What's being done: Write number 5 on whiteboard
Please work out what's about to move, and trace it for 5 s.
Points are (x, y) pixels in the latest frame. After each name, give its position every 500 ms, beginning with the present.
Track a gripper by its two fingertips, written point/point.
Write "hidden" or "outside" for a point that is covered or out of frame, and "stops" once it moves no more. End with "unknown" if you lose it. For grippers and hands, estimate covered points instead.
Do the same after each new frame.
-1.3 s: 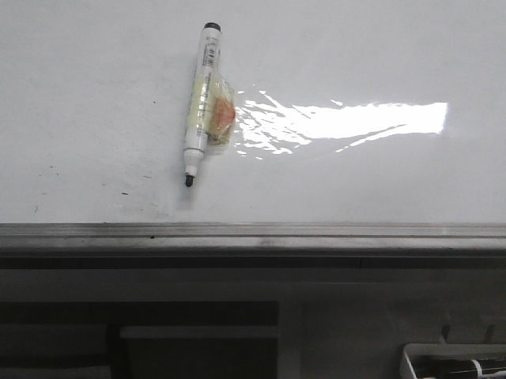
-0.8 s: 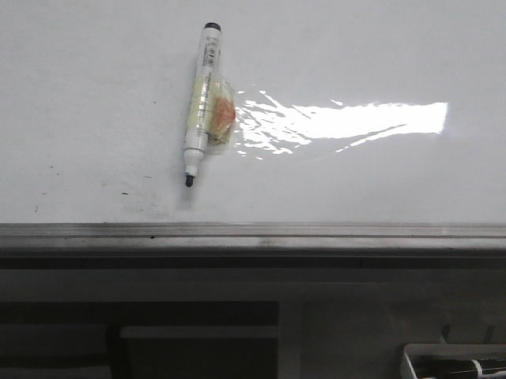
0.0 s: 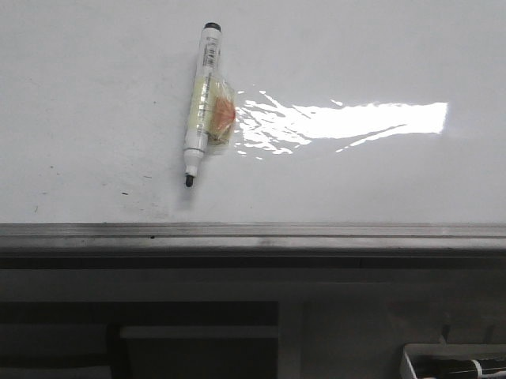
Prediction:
left gripper: outside outside outside outside outside outside outside outside (67, 69)/(29, 3) (213, 110)/(172, 17) (225, 139)/(217, 73)

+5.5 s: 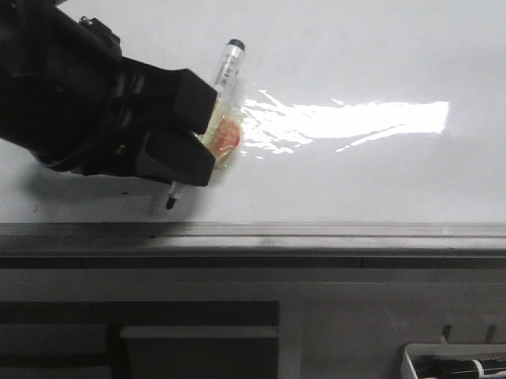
white marker with taped red magnet: (210, 126) (220, 132) (229, 139) (231, 154) (230, 156) (279, 83) (326, 35) (322, 78) (321, 106) (357, 135) (317, 118)
left gripper: (211, 172)/(210, 113) (202, 183)/(198, 122) (192, 195)/(185, 132) (181, 211)/(175, 147) (189, 149)/(176, 77) outside outside outside outside outside outside
right gripper: outside outside (195, 120)/(207, 107) (204, 126)/(216, 114) (218, 119)/(228, 109) outside outside (316, 53)/(325, 49) (315, 83)/(324, 77) (353, 109)/(360, 102) (312, 92)/(321, 85)

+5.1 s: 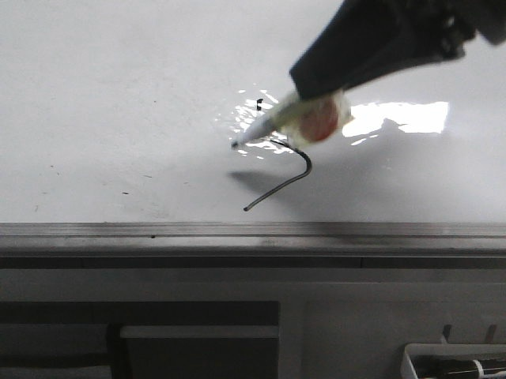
white marker with taped red magnet: (302, 111) (323, 73) (345, 71) (366, 69) (367, 73) (285, 100) (225, 113) (225, 112) (185, 81) (154, 97) (151, 103)
left gripper: outside outside outside outside outside outside (180, 166)/(166, 85) (205, 194)/(181, 110) (185, 144)/(156, 102) (170, 143)/(166, 85) (172, 148)/(180, 82)
right gripper: (296, 85)/(306, 79) (316, 47)/(326, 42) (340, 43)/(349, 39) (364, 40)/(371, 36) (366, 42)/(374, 37) (283, 63)/(292, 49) (220, 75)/(232, 56) (219, 79)/(231, 60) outside outside outside

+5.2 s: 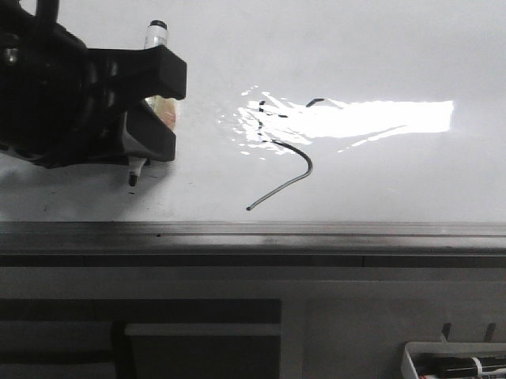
white marker with taped red magnet: (151, 103) (147, 109) (146, 112) (145, 113) (145, 113) (149, 113) (153, 112) (158, 112) (152, 112) (146, 113) (141, 113)
left gripper: (174, 148)/(185, 81) (205, 139)/(196, 69) (98, 90)/(165, 46) outside outside outside outside outside outside outside outside

